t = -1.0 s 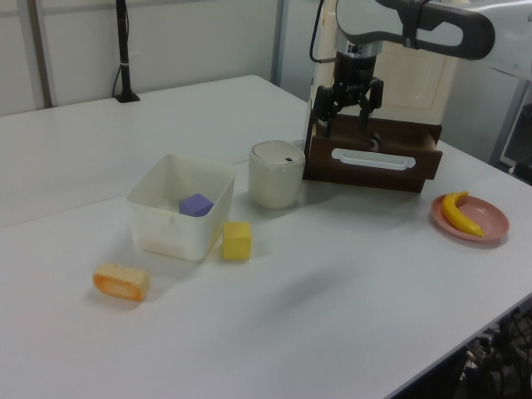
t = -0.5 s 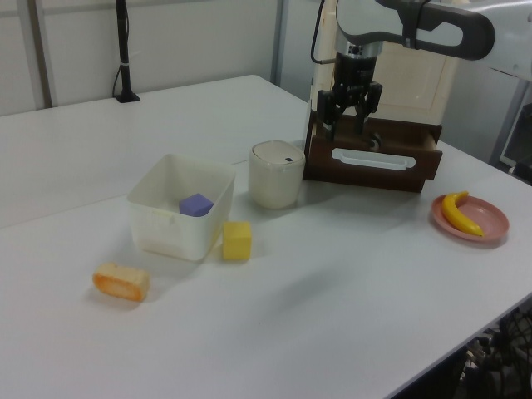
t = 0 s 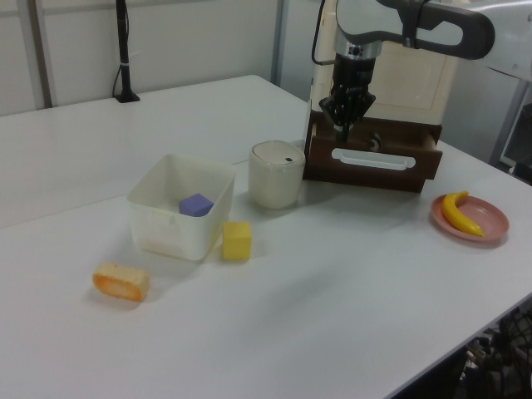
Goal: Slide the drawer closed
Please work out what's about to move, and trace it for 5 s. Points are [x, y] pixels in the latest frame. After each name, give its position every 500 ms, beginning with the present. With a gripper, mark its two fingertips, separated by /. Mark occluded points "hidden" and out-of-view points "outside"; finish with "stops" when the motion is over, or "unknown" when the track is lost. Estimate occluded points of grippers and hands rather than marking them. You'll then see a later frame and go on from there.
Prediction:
brown drawer with white handle: [374, 150] [374, 150] [374, 150] [374, 150] [375, 144] [373, 136] stops
gripper: [342, 140]/[341, 141] [355, 138]/[354, 138] [371, 147]/[371, 147] [374, 169]/[374, 169] [372, 164]/[371, 164] [373, 150]/[372, 150] [371, 149]/[371, 149] [356, 152]/[355, 152] [335, 154]/[335, 154] [342, 150]/[341, 150] [353, 141]/[344, 144]

